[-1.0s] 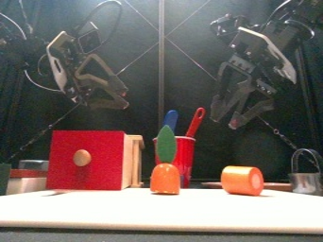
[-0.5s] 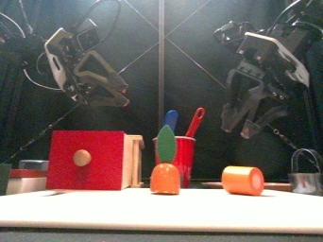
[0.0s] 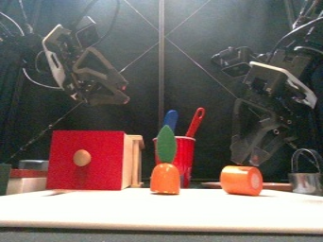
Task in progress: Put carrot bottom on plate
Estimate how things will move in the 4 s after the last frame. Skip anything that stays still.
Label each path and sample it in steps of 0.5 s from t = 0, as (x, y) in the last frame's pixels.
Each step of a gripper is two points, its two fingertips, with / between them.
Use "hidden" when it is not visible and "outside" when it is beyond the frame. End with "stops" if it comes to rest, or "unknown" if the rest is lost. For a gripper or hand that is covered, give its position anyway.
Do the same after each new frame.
orange cylindrical carrot piece: (242, 180) (244, 181) (244, 178) (248, 138) (234, 156) (231, 177) (232, 178) (230, 178) (228, 178)
left gripper: (126, 86)/(128, 101) (126, 86)/(128, 101) (126, 90)/(128, 104) (129, 89)/(131, 103) (130, 93)/(131, 106) stops
right gripper: (236, 163)/(255, 166) (235, 184)/(253, 183) (236, 188)/(249, 186) (239, 142)/(250, 142) (225, 160)/(235, 160) (222, 183)/(233, 182) (220, 181)/(237, 181) (218, 174)/(235, 175) (217, 169)/(233, 170)

